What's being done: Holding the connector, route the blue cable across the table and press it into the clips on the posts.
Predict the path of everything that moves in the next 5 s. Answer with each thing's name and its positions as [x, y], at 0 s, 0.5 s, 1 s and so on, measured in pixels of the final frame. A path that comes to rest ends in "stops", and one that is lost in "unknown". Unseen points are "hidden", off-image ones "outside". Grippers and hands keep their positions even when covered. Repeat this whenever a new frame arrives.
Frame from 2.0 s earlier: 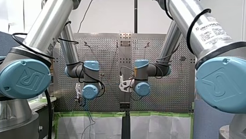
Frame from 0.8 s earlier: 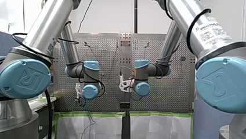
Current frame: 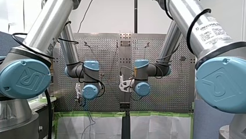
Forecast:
thin blue cable with connector: [88, 109] [88, 109] [88, 109] [88, 109] [88, 109] [88, 109] [88, 109] [88, 109] [87, 108] [87, 107] [85, 102]
robot's left gripper: [100, 84] [100, 84] [100, 84] [100, 84] [100, 84] [100, 84] [100, 84] [98, 84] [97, 86] [98, 81] [94, 69]
robot's right gripper: [131, 83] [131, 83] [131, 83] [131, 83] [131, 83] [131, 83] [130, 92] [130, 92] [130, 92] [127, 84] [121, 68]

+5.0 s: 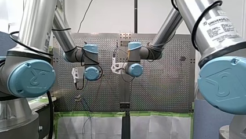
thin blue cable with connector: [85, 102] [83, 99] [82, 96] [82, 93] [82, 90] [81, 88] [81, 88] stops
robot's left gripper: [94, 69] [86, 63] [87, 57] [85, 53] [84, 48] [84, 46] [83, 43] [81, 42] [82, 43] [80, 42] [79, 44]
robot's right gripper: [121, 68] [116, 60] [111, 56] [109, 51] [107, 50] [106, 47] [104, 46] [103, 46] [103, 46] stops

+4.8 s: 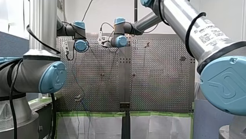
robot's left gripper: [81, 43] [78, 46] [80, 46] [81, 46] [78, 49] [77, 50] [78, 46] [83, 42] [89, 42] [92, 42] [93, 43]
robot's right gripper: [103, 44] [105, 44] [106, 45] [108, 45] [108, 45] [109, 45] stops

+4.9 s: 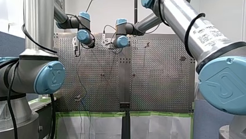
robot's left gripper: [93, 44] [95, 45] [93, 45] [92, 47] [93, 53] [94, 63] [92, 79] [94, 79] [93, 76] [95, 77] [95, 79]
robot's right gripper: [110, 46] [110, 46] [109, 46] [109, 48] [111, 55] [113, 64] [114, 71] [114, 75] [113, 73] [114, 73] [116, 73]

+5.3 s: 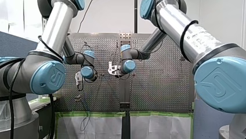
robot's left gripper: [95, 77] [95, 79] [95, 74] [94, 72] [93, 72] [93, 74] [95, 74] [101, 71] [108, 72] [109, 71] [110, 73]
robot's right gripper: [116, 75] [116, 72] [117, 72] [119, 72] [121, 72] [123, 72] stops

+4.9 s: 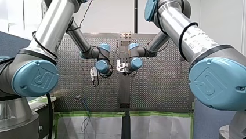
thin blue cable with connector: [87, 81] [87, 82] [87, 82] [87, 82] [87, 81] [88, 77] [90, 73] [92, 68] [93, 66] stops
robot's left gripper: [110, 72] [111, 74] [111, 77] [111, 77] [112, 73] [112, 66] [111, 58] [112, 47] [113, 41] [111, 45] [111, 44]
robot's right gripper: [124, 73] [125, 73] [125, 73] [125, 73] [125, 70] [126, 61] [129, 55] [130, 43] [131, 34] [130, 40] [130, 44]

